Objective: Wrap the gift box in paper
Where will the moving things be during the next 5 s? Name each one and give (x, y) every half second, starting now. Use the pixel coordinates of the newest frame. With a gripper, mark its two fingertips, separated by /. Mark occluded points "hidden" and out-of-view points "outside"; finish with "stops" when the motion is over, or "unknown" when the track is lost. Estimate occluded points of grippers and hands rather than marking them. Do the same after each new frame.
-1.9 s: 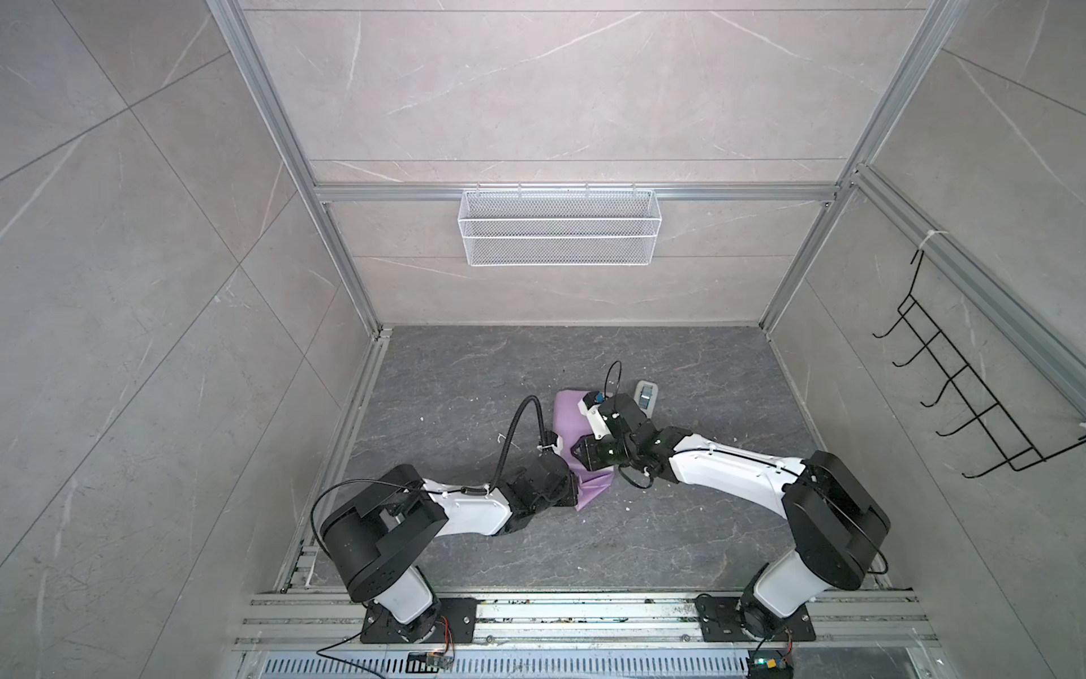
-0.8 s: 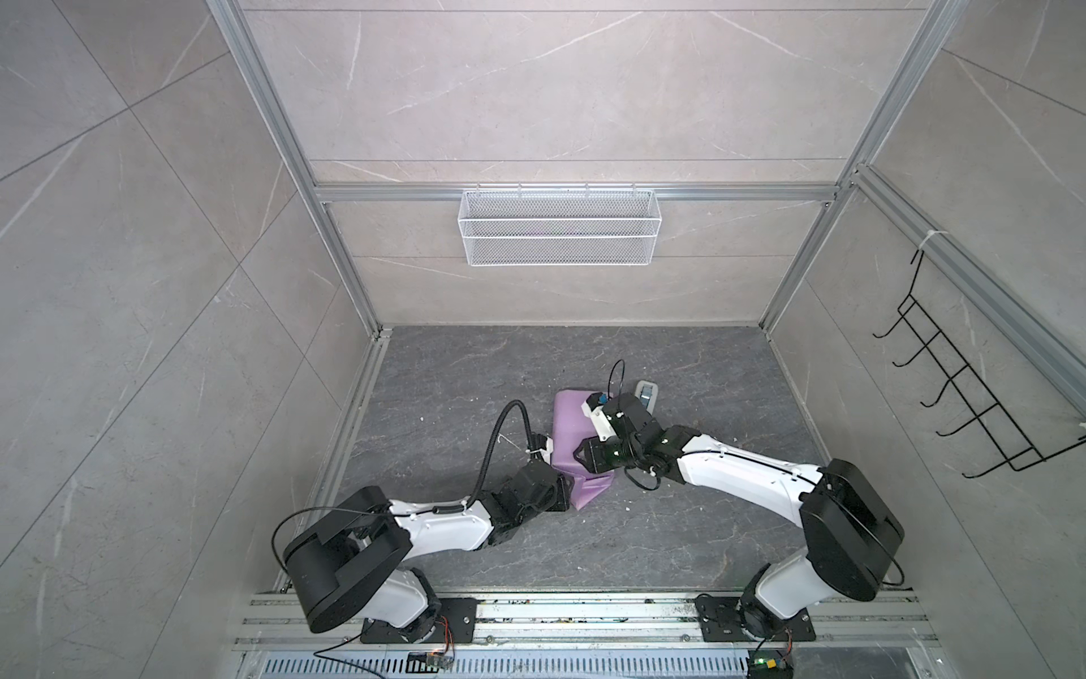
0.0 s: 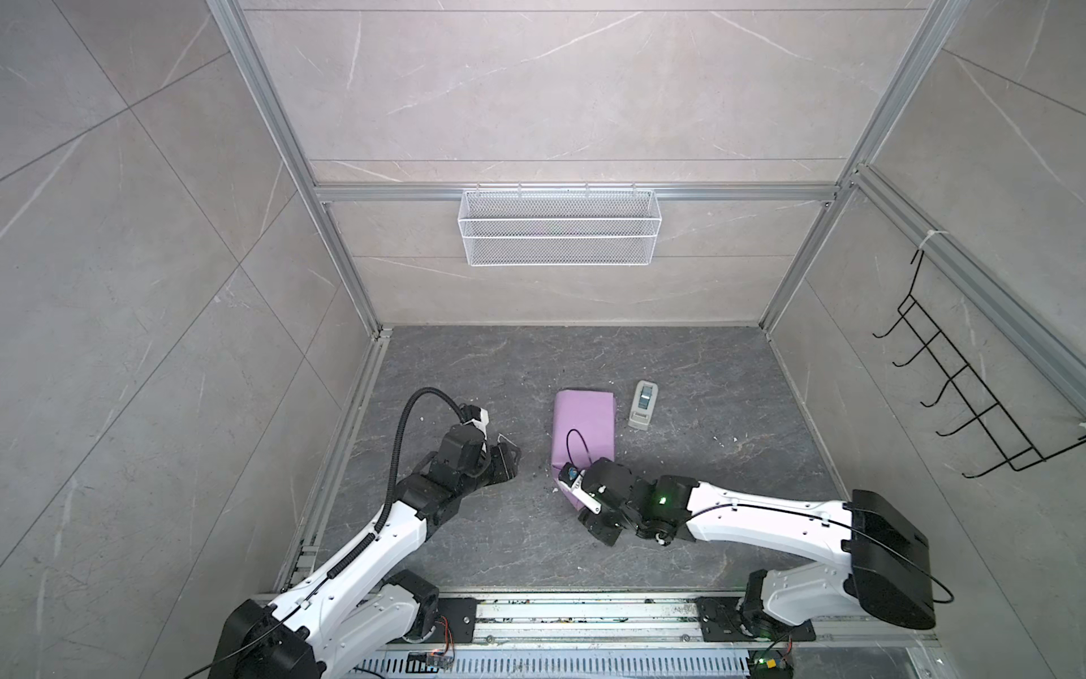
left gripper: (514, 470)/(516, 452) (507, 470)/(509, 452) (506, 470)/(507, 452) (506, 470)/(507, 452) (509, 473)/(511, 454) (512, 476)/(516, 457) (525, 492)/(532, 472) (540, 511)/(551, 490) (546, 517)/(558, 495) stops

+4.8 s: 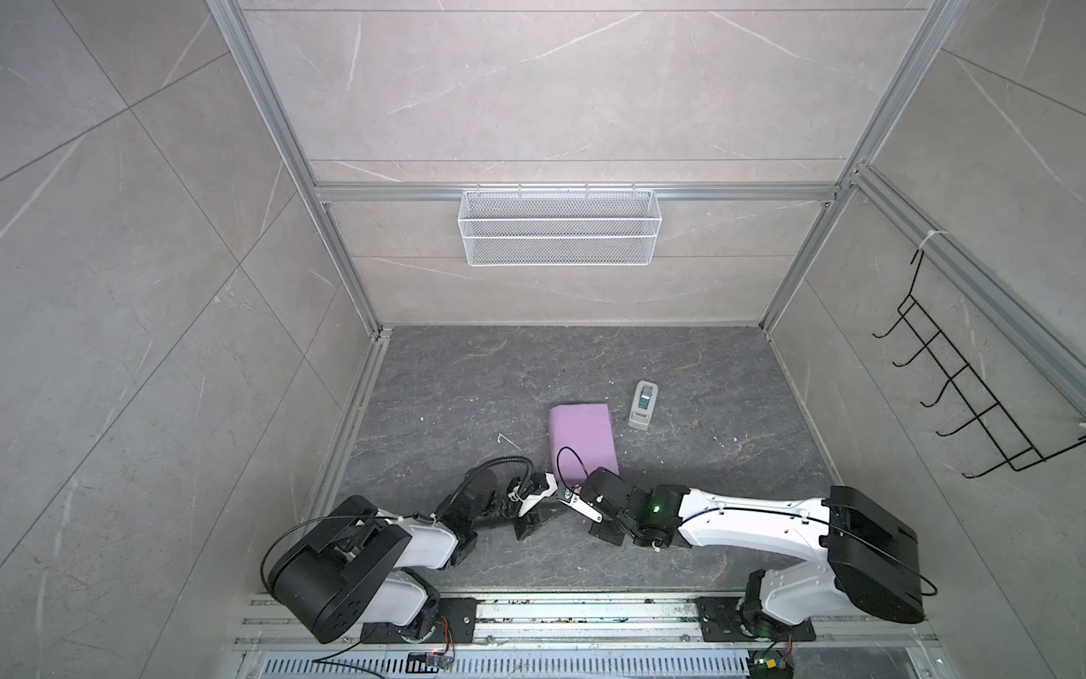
left gripper: (550, 514)/(562, 494) (548, 510)/(559, 491) (556, 508)/(559, 488) (566, 505)/(561, 485) (573, 504)/(562, 484) (575, 502)/(563, 484) (577, 501)/(565, 484) (576, 496)/(565, 479) stops
right gripper: (590, 533)/(587, 519) (592, 527)/(589, 514) (593, 524)/(590, 511) (595, 521)/(591, 509) (597, 515)/(593, 503) (599, 504)/(595, 493) (602, 493)/(597, 482) (593, 482)/(588, 471) stops

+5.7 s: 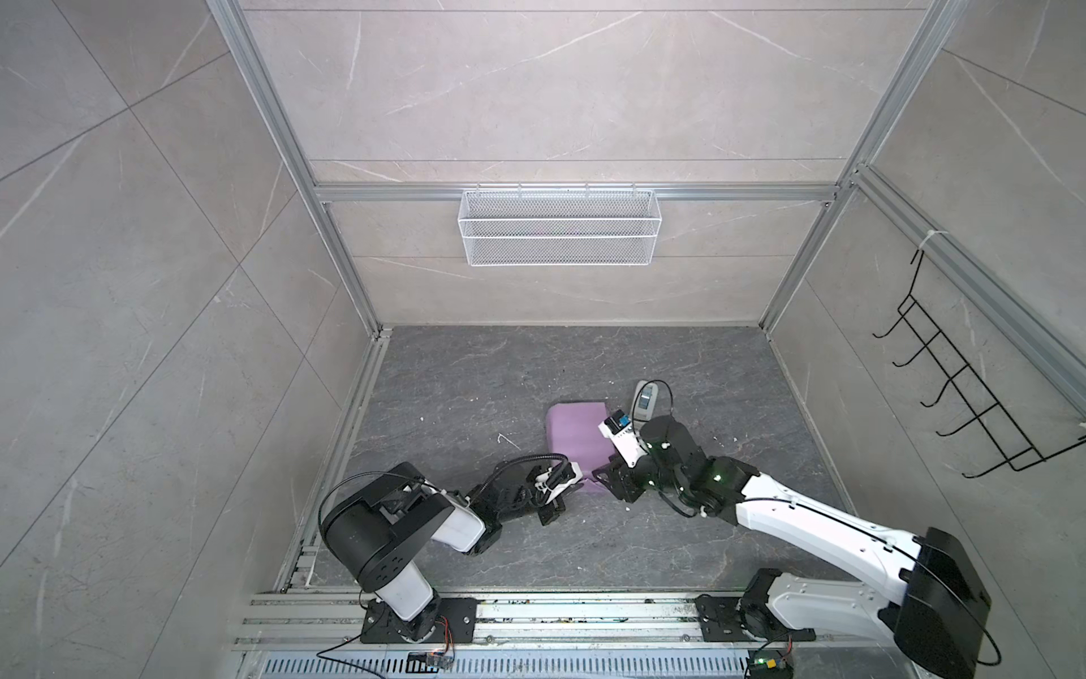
left gripper: (577, 489)/(568, 472) (577, 489)/(568, 472) (577, 489)/(568, 472) (577, 490)/(568, 473) (579, 495)/(567, 472) (581, 498)/(571, 457) stops
right gripper: (599, 482)/(594, 472) (605, 510)/(598, 500) (602, 508)/(595, 497) (599, 500)/(593, 490) stops

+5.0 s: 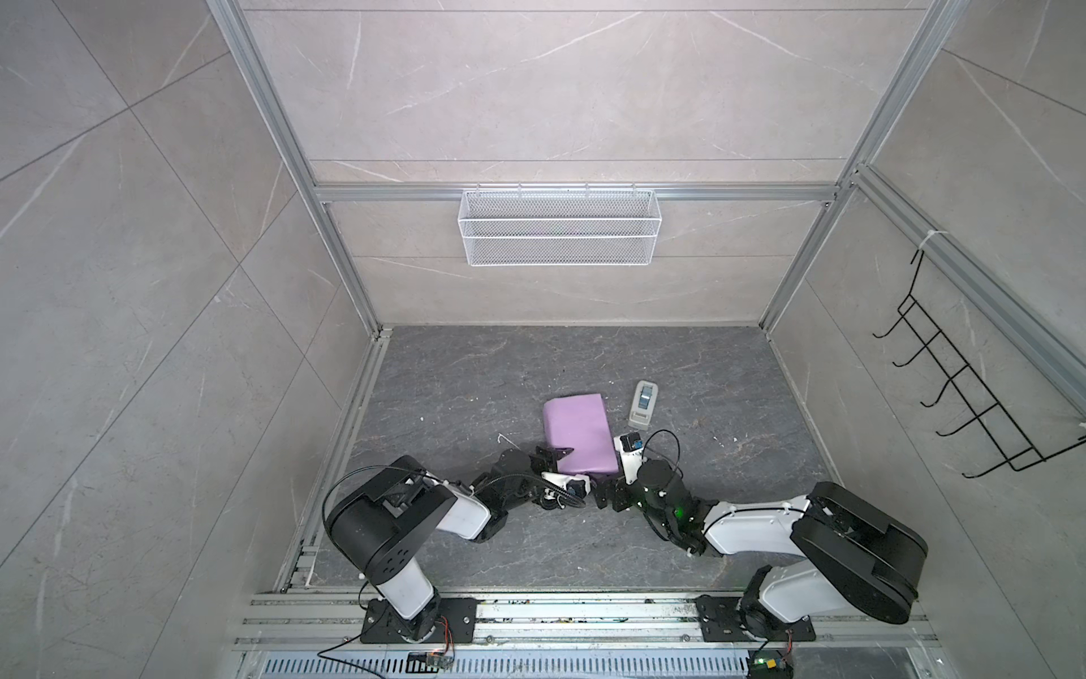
right gripper: (597, 496)/(592, 482) (605, 482)/(599, 467) (618, 457)/(612, 445) (632, 428)/(629, 419) (643, 404)/(641, 399) stops

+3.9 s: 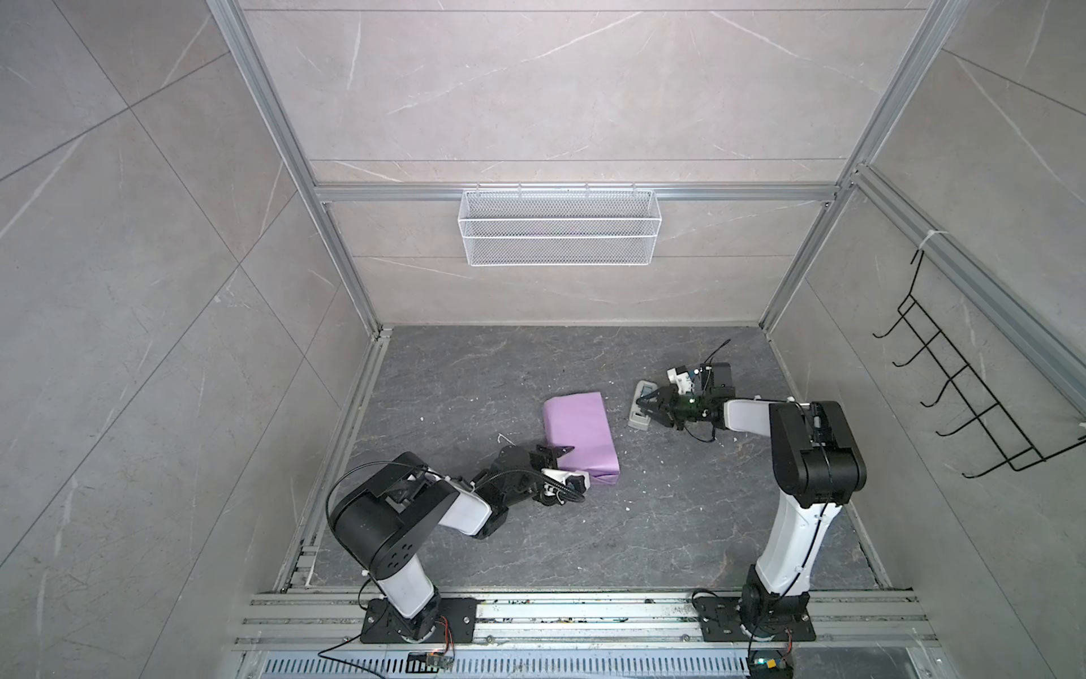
right gripper: (638, 404)/(636, 399) (639, 405)/(637, 400) (639, 406)/(637, 401) (640, 407)/(638, 402) (640, 408)/(638, 403) (640, 409)/(638, 404) (640, 408)/(638, 404) (639, 410)/(637, 407) (637, 418)/(636, 414) (636, 424)/(635, 420) (635, 426)/(635, 423)

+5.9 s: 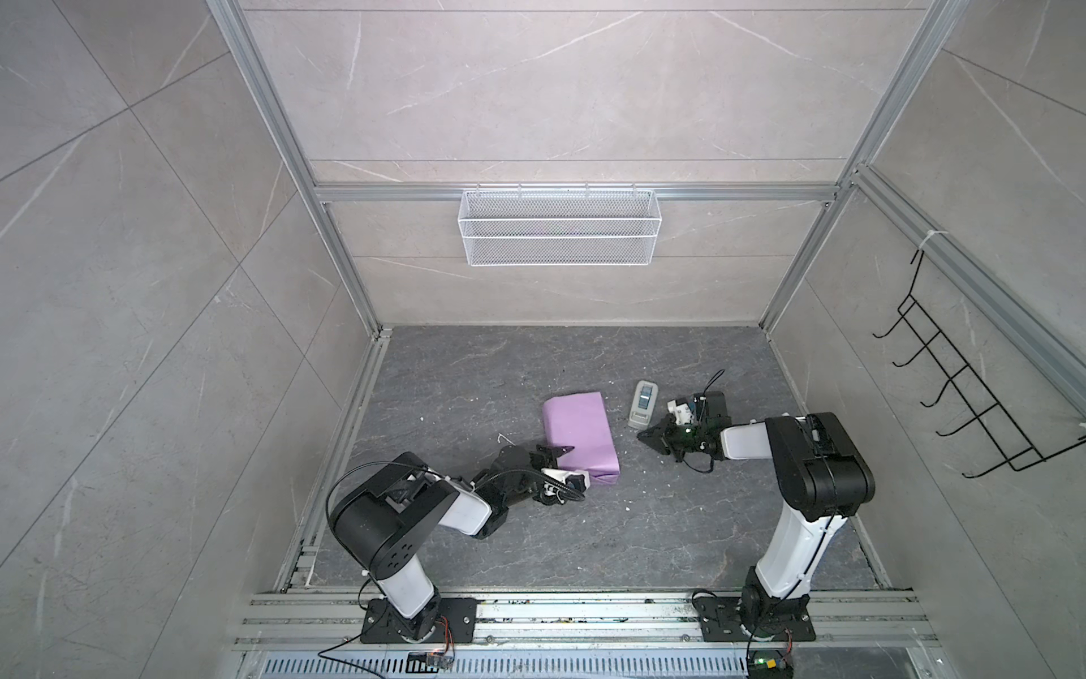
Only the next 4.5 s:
right gripper: (636, 438)/(636, 435) (635, 446)/(635, 443) (601, 501)/(601, 498) (587, 494)/(587, 491) (589, 489)/(589, 485) (589, 489)/(589, 485) (589, 487)/(589, 482) stops

